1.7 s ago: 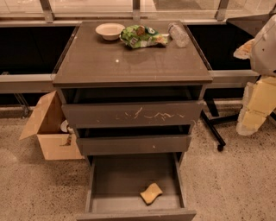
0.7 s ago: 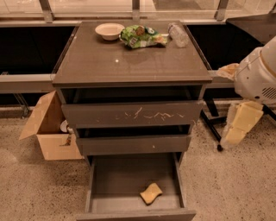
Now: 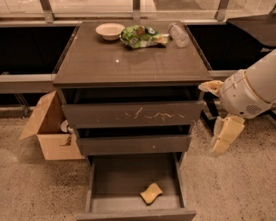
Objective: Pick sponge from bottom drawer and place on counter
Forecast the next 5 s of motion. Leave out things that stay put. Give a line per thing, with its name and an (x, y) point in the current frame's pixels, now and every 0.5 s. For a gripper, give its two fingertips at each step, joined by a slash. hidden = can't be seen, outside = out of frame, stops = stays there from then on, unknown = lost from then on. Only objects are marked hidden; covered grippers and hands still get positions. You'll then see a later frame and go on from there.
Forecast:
robot gripper: (199, 87)/(213, 155) (193, 94)/(208, 160) (184, 109)/(200, 171) (173, 128)/(190, 186) (167, 140)/(185, 194) (163, 147)/(181, 199) (159, 155)/(177, 203) (157, 163)/(175, 209) (154, 170)/(170, 213) (153, 169)/(169, 211) (150, 169)/(166, 208)

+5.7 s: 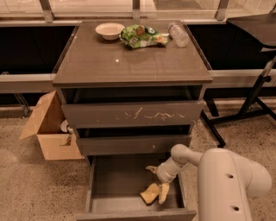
yellow sponge: (151, 193) (151, 193) (151, 193) (151, 193) (151, 192) (150, 191) (152, 189) (154, 184) (153, 186) (152, 184) (151, 181)
robot gripper: (146, 168)/(161, 203) (146, 170)/(160, 204) (146, 172)/(159, 206) (145, 174)/(158, 207) (145, 177)/(156, 204) (146, 182)/(153, 199) (147, 182)/(154, 196) (149, 177)/(156, 192) (148, 180)/(155, 194) (147, 177)/(154, 192) (146, 174)/(153, 189)

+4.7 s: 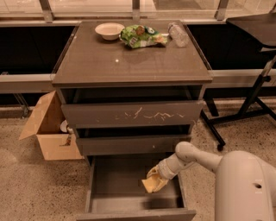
yellow sponge: (152, 183) (149, 181) (145, 180) (144, 178) (144, 174) (147, 169) (150, 165) (153, 154) (160, 130) (163, 122) (164, 111)
robot gripper: (147, 176)/(154, 191) (145, 173)/(152, 189) (141, 170)/(148, 188) (140, 169)/(147, 187) (138, 164)/(145, 183) (141, 159)/(148, 179) (145, 155)/(151, 175) (147, 143)/(154, 165) (154, 119)/(160, 141) (156, 111)/(162, 133) (157, 100)/(162, 123)

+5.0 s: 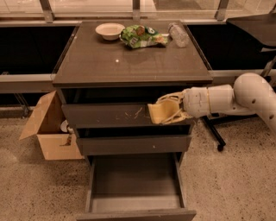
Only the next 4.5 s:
yellow sponge: (164, 111) (163, 89) (162, 70) (157, 61) (154, 48) (148, 43) (145, 41) (143, 47) (140, 59) (140, 61)
robot gripper: (157, 100)/(162, 123) (157, 78)/(163, 102) (154, 59)/(161, 82) (150, 50)/(156, 73) (148, 37)/(151, 60) (144, 32)/(144, 54) (141, 30)/(140, 51) (144, 25)/(140, 54) (149, 21)/(143, 63) (152, 19)/(145, 68)

